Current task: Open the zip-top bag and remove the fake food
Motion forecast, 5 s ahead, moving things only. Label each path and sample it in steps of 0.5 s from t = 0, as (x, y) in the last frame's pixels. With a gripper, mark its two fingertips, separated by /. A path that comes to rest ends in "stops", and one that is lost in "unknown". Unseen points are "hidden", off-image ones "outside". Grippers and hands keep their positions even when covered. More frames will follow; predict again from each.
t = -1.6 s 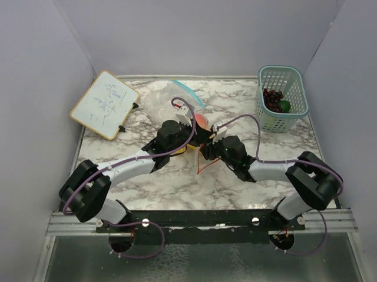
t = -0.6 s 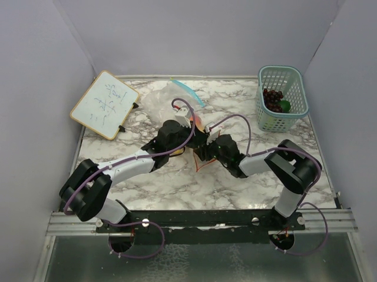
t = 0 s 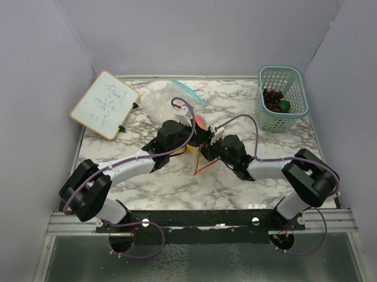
clear bag with orange zipper: (195, 143) (196, 143) (197, 142) (192, 139) (189, 137) (186, 138) (182, 135) (186, 140) (196, 147) (193, 151) (193, 152)
clear bag with blue zipper: (171, 101) (171, 101) (171, 101) (169, 100) (166, 99) stops
yellow banana: (192, 145) (194, 146) (194, 146) (188, 141) (184, 138) (180, 139) (175, 140) (178, 146) (188, 153) stops
pale yellow pear: hidden hidden hidden hidden (194, 127) hidden hidden hidden hidden (196, 144) (195, 146)
pink peach: (198, 122) (198, 123) (197, 123) (189, 121) (182, 120) hidden (165, 118) (167, 125) (178, 135) (179, 142) (181, 145)
yellow lemon: (178, 148) (179, 147) (180, 147) (178, 148) (176, 149) (171, 152) (167, 153) (174, 157) (183, 163) (186, 171) (184, 171)
small orange fruit: hidden hidden hidden hidden hidden hidden hidden hidden (181, 149) (180, 157) (179, 157)
robot's left gripper: (211, 134)/(211, 134) (211, 132)/(212, 132) (212, 135)/(213, 135) (205, 131)/(205, 131) (199, 127)/(199, 127) (199, 125)/(199, 125) (210, 130)/(210, 130) (216, 136)/(217, 136) (218, 132)/(218, 132) (199, 122)/(199, 122) (195, 124)/(207, 126)
robot's right gripper: (198, 147)/(199, 146) (199, 145)/(209, 140) (200, 142)/(215, 134) (196, 140)/(211, 132) (191, 134)/(206, 128) (182, 138)/(193, 131) (183, 140)/(186, 137) (186, 140)/(189, 138) (192, 146)/(198, 143) (197, 148)/(206, 145) (196, 150)/(204, 146)

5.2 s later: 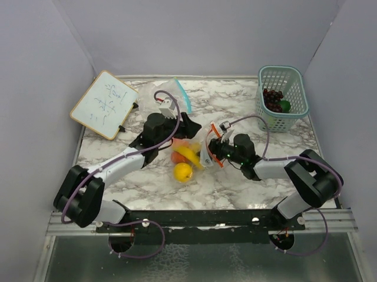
yellow banana: (189, 155) (190, 155) (191, 155) (191, 157) (191, 159) (192, 159) (192, 159) (190, 161) (191, 162) (192, 163) (195, 160)
pale yellow pear: (195, 147) (195, 146) (195, 146) (192, 146) (189, 147) (189, 143) (189, 139) (187, 142) (189, 143) (190, 141) (196, 138)
pink peach: (180, 145) (181, 145) (182, 144) (180, 145) (178, 146) (174, 146) (168, 146) (166, 149) hidden hidden (170, 142)
robot's left gripper: (188, 124)/(200, 125) (188, 145)/(188, 145) (188, 151)/(188, 151) (189, 156)/(189, 156) (188, 159)/(188, 159) (191, 158)/(191, 158) (193, 158)/(193, 158) (192, 159)/(192, 159) (189, 158)/(189, 158) (186, 159)/(187, 159) (189, 157)/(191, 157)
robot's right gripper: (197, 153)/(205, 149) (197, 151)/(203, 147) (195, 152)/(201, 148) (194, 153)/(200, 149) (192, 152)/(197, 148) (192, 153)/(195, 151) (189, 154)/(194, 151) (188, 158)/(190, 156) (197, 153)/(198, 152) (197, 152)/(199, 150) (198, 154)/(202, 151)

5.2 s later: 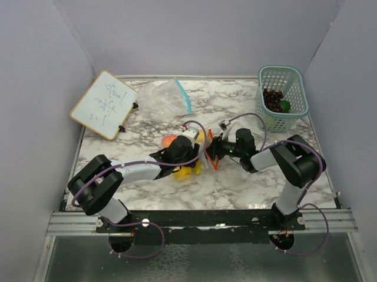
yellow banana: (197, 159) (197, 159) (197, 158) (197, 157) (199, 157) (201, 157) (201, 157) (201, 157) (201, 158) (203, 157) (206, 155)
robot's left gripper: (189, 155)/(197, 158) (197, 157)/(197, 157) (192, 156)/(192, 156) (193, 155)/(193, 155) (194, 157)/(195, 157) (194, 157)/(194, 157) (197, 157)/(197, 157) (197, 157)/(197, 157) (197, 158)/(197, 158) (195, 159)/(195, 160) (195, 164)/(195, 164)
robot's right gripper: (199, 154)/(204, 151) (197, 153)/(203, 150) (196, 157)/(202, 153) (193, 155)/(198, 152) (200, 152)/(204, 150) (217, 140)/(221, 139) (207, 154)/(212, 153) (199, 157)/(204, 155) (201, 161)/(204, 160) (205, 152)/(209, 151) (212, 137)/(213, 138)

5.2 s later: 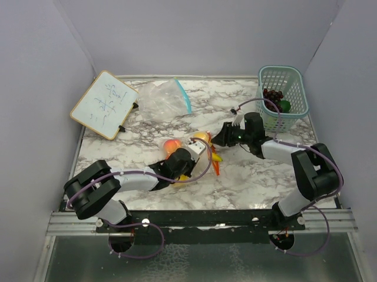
yellow banana: (207, 155) (206, 154) (206, 154) (217, 138) (246, 108) (280, 89) (279, 100) stops
pale yellow pear: (201, 139) (201, 139) (202, 139) (197, 137) (197, 138) (203, 141) (208, 145) stops
robot's right gripper: (211, 141)/(216, 140) (208, 157)/(214, 153) (212, 156)/(217, 154) (224, 148)/(230, 147) (255, 103)/(261, 104) (285, 97)/(293, 101) (276, 90)/(292, 94) (226, 136)/(236, 133) (218, 149)/(223, 147) (218, 148)/(222, 147) (219, 153)/(223, 151)

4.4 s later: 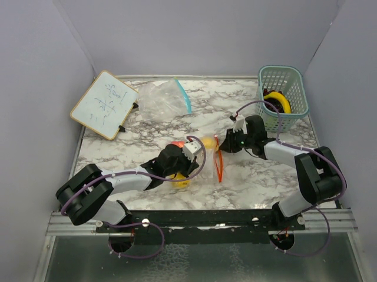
clear bag with orange zipper: (195, 160) (195, 160) (195, 160) (195, 160) (196, 160) (194, 157) (195, 151) stops
pale yellow pear: (209, 145) (207, 145) (207, 145) (207, 145) (211, 144) (215, 149) (212, 138) stops
pink peach: (178, 148) (178, 148) (178, 148) (178, 148) (178, 147) (176, 143) (175, 140) stops
yellow lemon: (180, 179) (180, 179) (180, 179) (180, 179) (179, 179) (178, 175) (184, 169) stops
robot's left gripper: (199, 166)/(199, 166) (198, 166)/(198, 166) (198, 166)/(198, 166) (198, 166)/(198, 167) (197, 165)/(197, 166) (194, 160)/(194, 160) (198, 150)/(198, 150) stops
robot's right gripper: (219, 148)/(221, 147) (219, 152)/(223, 151) (218, 151)/(221, 150) (217, 149)/(218, 149) (222, 144)/(223, 144) (226, 141)/(226, 141) (224, 147)/(231, 145) (221, 135)/(228, 140) (224, 135)/(227, 142) (223, 128)/(225, 135) (222, 130)/(222, 135)

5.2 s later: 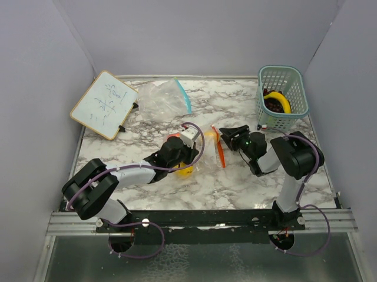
pale yellow pear: (211, 137) (210, 139) (212, 139) (218, 140) (242, 124) (270, 105) (281, 105) (279, 110) stops
robot's left gripper: (199, 152)/(199, 152) (199, 152)/(199, 152) (199, 152)/(199, 152) (198, 152)/(199, 152) (199, 151)/(199, 151) (200, 152)/(200, 152) (195, 144)/(207, 152) (170, 140)/(174, 141) (166, 165)/(169, 165) (167, 161)/(176, 160) (169, 156)/(178, 154)
robot's right gripper: (220, 129)/(221, 135) (217, 132)/(218, 137) (219, 133)/(219, 134) (228, 132)/(229, 133) (250, 121)/(250, 122) (291, 90)/(292, 91) (288, 85)/(295, 94) (235, 103)/(245, 102) (228, 137)/(229, 137) (227, 147)/(230, 148) (227, 149)/(230, 149)

